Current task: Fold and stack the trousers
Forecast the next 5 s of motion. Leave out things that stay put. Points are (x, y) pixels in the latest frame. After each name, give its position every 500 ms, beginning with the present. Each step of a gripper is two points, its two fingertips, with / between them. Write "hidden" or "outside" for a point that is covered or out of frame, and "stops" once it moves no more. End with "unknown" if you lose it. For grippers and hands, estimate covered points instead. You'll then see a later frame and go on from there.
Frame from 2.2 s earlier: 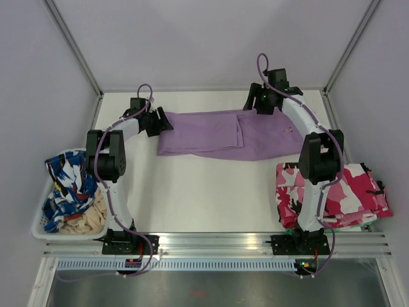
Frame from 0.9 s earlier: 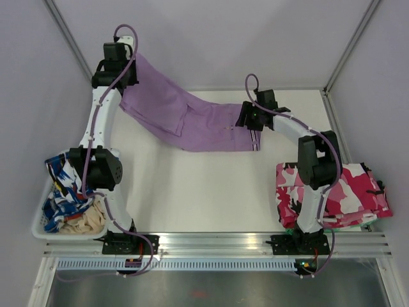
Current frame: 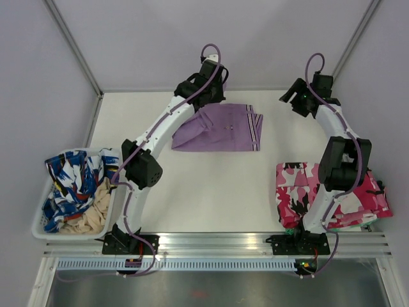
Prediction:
purple trousers: (219, 127) (220, 126) (221, 126) (220, 126) (219, 125) (219, 125) (223, 127) (228, 130) stops
robot's left gripper: (219, 96)/(219, 96) (241, 119)/(241, 119) (239, 119)/(256, 116) (174, 114)/(192, 106) (179, 127)/(195, 121) (172, 126)/(188, 120) (167, 123)/(182, 117) (194, 134)/(205, 133) (195, 150)/(201, 151) (197, 144)/(202, 145) (192, 117)/(195, 117)
robot's right gripper: (279, 100)/(291, 109) (280, 106)/(293, 116) (275, 104)/(287, 113) (239, 106)/(251, 113) (241, 129)/(254, 136) (241, 137)/(244, 138) (260, 141)/(260, 141) (253, 136)/(260, 139) (254, 121)/(263, 124) (254, 100)/(263, 103) (231, 103)/(231, 103)

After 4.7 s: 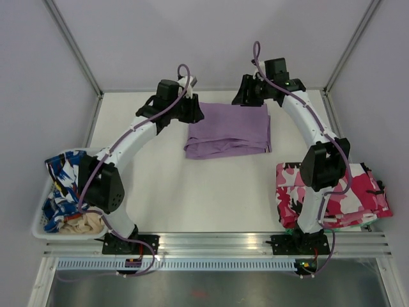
robot's left gripper: (198, 116)/(203, 117) (196, 126)/(196, 126) (196, 144)/(196, 144) (198, 153)/(198, 153) (196, 145)/(196, 145) (194, 128)/(196, 128) (191, 155)/(191, 154) (180, 149)/(191, 146) (182, 149)/(193, 147) (189, 146)/(189, 146) (185, 153)/(185, 153)
robot's right gripper: (233, 103)/(241, 104) (228, 114)/(228, 114) (231, 140)/(231, 140) (235, 151)/(235, 151) (231, 137)/(231, 137) (230, 137)/(230, 137) (235, 151)/(235, 151) (219, 114)/(224, 112) (194, 124)/(200, 123) (193, 130)/(200, 130) (190, 129)/(197, 129)

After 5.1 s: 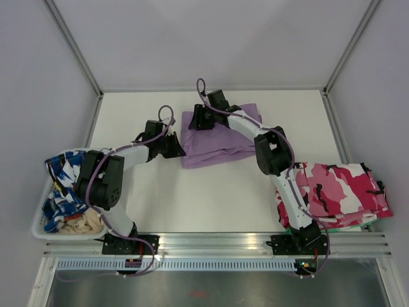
purple trousers: (222, 136) (222, 136) (222, 136) (222, 136) (223, 137) (225, 138) (246, 128) (290, 163) (313, 171) (344, 178) (355, 181)
robot's left gripper: (185, 154)/(185, 154) (170, 130)/(186, 127) (176, 131)/(189, 125) (179, 135)/(190, 129) (188, 133)/(195, 130) (194, 135)/(194, 135) (204, 124)/(204, 124) (251, 154)/(251, 154) (273, 162)/(273, 162) (272, 168)/(272, 168) (278, 167)/(287, 167)
robot's right gripper: (190, 128)/(197, 129) (209, 95)/(225, 95) (254, 117)/(271, 122) (249, 125)/(264, 130) (256, 132)/(256, 132) (259, 130)/(259, 130) (281, 102)/(281, 102) (342, 156)/(342, 156) (361, 158)/(361, 158) outside (408, 172)/(408, 172)

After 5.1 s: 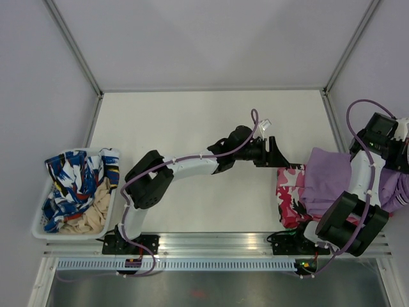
purple trousers: (355, 182) (355, 182) (353, 181) (352, 181) (351, 181) (349, 176) (344, 170) (334, 178) (330, 182) stops
robot's left gripper: (280, 166)/(290, 166) (301, 183)/(313, 180) (305, 179)/(317, 174) (305, 177)/(315, 174) (314, 176)/(314, 176) (304, 169)/(304, 169) (299, 166)/(299, 166) (292, 173)/(292, 173) (290, 178)/(290, 178) (270, 177)/(287, 176) (220, 126)/(237, 127)
robot's right gripper: (408, 171)/(408, 171) (408, 168)/(408, 168) (403, 163)/(403, 163) (403, 162)/(403, 162) (404, 164)/(404, 164) (398, 162)/(398, 162) (392, 154)/(392, 154) (377, 167)/(377, 167) (372, 172)/(386, 175) (373, 139)/(395, 147) (309, 106)/(334, 110)

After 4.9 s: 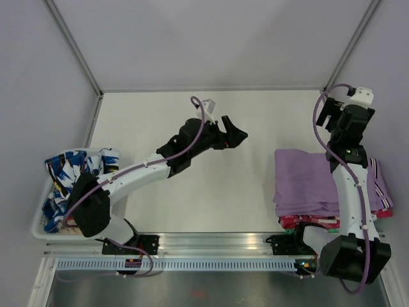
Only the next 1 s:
robot's left gripper: (231, 136)/(247, 135) (178, 93)/(197, 91) (143, 100)/(164, 97)
robot's right gripper: (325, 113)/(350, 119) (274, 88)/(294, 88) (280, 97)/(301, 98)

